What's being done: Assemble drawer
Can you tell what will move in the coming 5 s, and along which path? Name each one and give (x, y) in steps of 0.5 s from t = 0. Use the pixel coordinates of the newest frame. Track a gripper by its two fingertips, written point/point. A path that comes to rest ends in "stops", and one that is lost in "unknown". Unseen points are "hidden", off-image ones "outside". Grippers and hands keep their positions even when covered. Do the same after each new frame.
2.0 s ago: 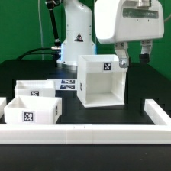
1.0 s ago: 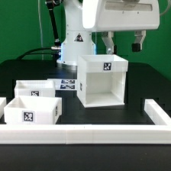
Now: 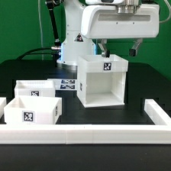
white drawer housing: (102, 81) (102, 81) (102, 81) (102, 81) (106, 81) (107, 82) (110, 88) (114, 94) (116, 96) (112, 96) (116, 96)
gripper: (109, 57)/(131, 56) (107, 59)/(129, 58) (111, 62)/(133, 61) (120, 64)/(128, 63) (123, 64)/(124, 64) (123, 64)/(124, 64) (129, 70)/(130, 70) (135, 76)/(136, 75) (136, 76)/(138, 75) (136, 77)/(138, 77) (142, 78)/(144, 77)

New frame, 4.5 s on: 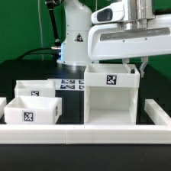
white drawer housing: (112, 96) (116, 96) (120, 95) (126, 95) (134, 96) (139, 99) (142, 100) stops
gripper: (136, 77)/(138, 77) (142, 78)/(144, 77) (141, 79)/(143, 79) (143, 79)/(145, 79) (140, 81)/(141, 81) (148, 84)/(149, 84) (150, 86)/(151, 86) (145, 84)/(155, 87) (125, 66)/(146, 65) (105, 67)/(132, 68) (80, 71)/(109, 70)

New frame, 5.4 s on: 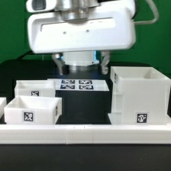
white drawer with knob: (33, 111) (33, 111) (33, 111) (33, 111) (33, 111) (33, 111) (31, 111) (30, 109) (30, 106) (32, 106) (37, 107)
gripper: (67, 74)/(99, 73) (49, 81)/(81, 80) (43, 91)/(73, 90) (41, 104)/(69, 105) (40, 106)/(68, 107) (41, 112)/(68, 113) (50, 113)/(60, 114) (54, 113)/(56, 113) (55, 108)/(57, 108) (53, 105)/(55, 105) (54, 103)/(56, 103)

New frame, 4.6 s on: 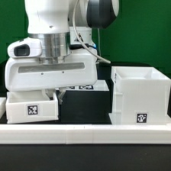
white drawer with knob: (32, 106) (39, 107) (48, 108) (57, 110) (73, 112) (80, 113) (88, 114) (90, 115) (99, 114) (98, 114) (96, 111)
gripper: (53, 105)/(55, 105) (55, 104)/(57, 104) (54, 105)/(55, 104) (59, 105)/(59, 104) (65, 105)/(65, 105) (76, 107)/(76, 106) (81, 108)/(82, 107) (87, 109)/(87, 108) (90, 109)/(90, 108) (90, 109)/(90, 108) (87, 107)/(87, 106)

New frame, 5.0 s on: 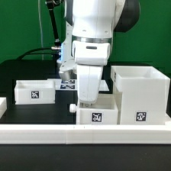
white drawer with knob: (96, 111) (97, 111) (99, 112) (99, 113) (99, 113) (99, 113) (101, 113) (104, 112) stops
gripper: (87, 107)/(87, 106) (88, 107)/(88, 107) (89, 108)/(89, 108) (88, 108)/(88, 107) (88, 108)/(88, 108) (90, 108)/(90, 107) (88, 108)/(88, 107) (94, 108)/(94, 107) (94, 108)/(94, 107) (96, 107)/(95, 101) (96, 92)/(95, 84)

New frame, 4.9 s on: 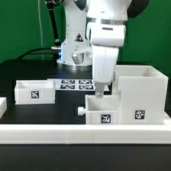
white drawer with knob: (105, 113) (105, 113) (105, 113) (105, 113) (107, 113) (113, 113) (125, 113) (130, 113) stops
gripper: (99, 96)/(98, 87) (75, 95)/(74, 86) (60, 104)/(59, 94) (73, 112)/(71, 100) (85, 112)/(83, 100) (86, 113)/(83, 101) (102, 116)/(96, 104) (106, 118)/(101, 105) (107, 117)/(101, 104) (70, 104)/(71, 94) (50, 87)/(55, 81)

